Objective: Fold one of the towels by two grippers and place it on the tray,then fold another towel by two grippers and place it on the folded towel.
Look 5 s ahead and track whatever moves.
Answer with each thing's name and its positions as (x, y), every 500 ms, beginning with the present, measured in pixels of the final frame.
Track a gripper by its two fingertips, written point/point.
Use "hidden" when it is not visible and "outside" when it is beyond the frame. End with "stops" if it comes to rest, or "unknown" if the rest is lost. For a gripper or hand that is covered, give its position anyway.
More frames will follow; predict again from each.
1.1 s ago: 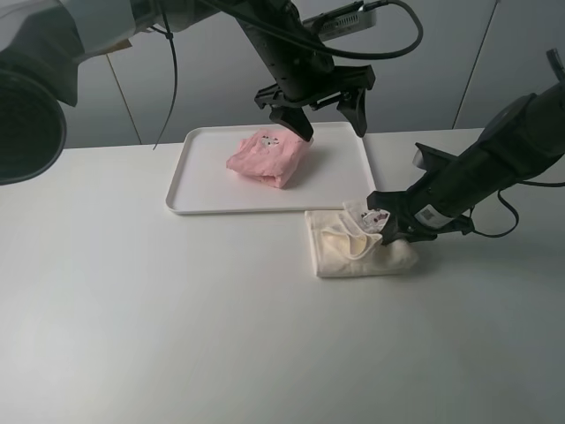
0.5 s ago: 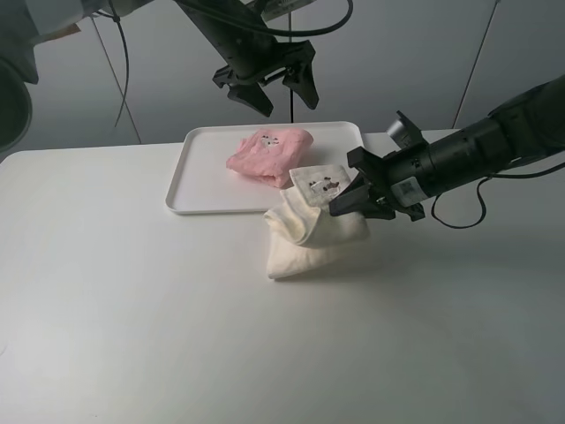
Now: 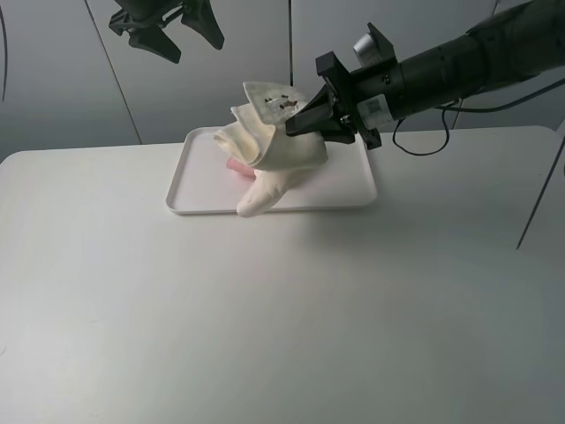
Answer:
cream towel: (272, 146) (259, 120) (245, 94) (234, 90) (252, 121) (265, 148) stops
left gripper: (177, 62)/(220, 48) (171, 79)/(212, 67) (166, 96)/(204, 86) (166, 97)/(203, 87) (167, 96)/(204, 85) (168, 95)/(204, 84) (168, 95)/(204, 84) (151, 75)/(190, 66) (95, 102)/(140, 97) (10, 197)/(73, 191) outside
right gripper: (287, 130)/(296, 129) (272, 102)/(280, 103) (256, 74)/(264, 76) (245, 76)/(253, 78) (264, 113)/(272, 112) (277, 144)/(286, 142) (262, 149)/(304, 160) (293, 95)/(345, 93) (378, 115)/(444, 98) (490, 213)/(552, 216) outside

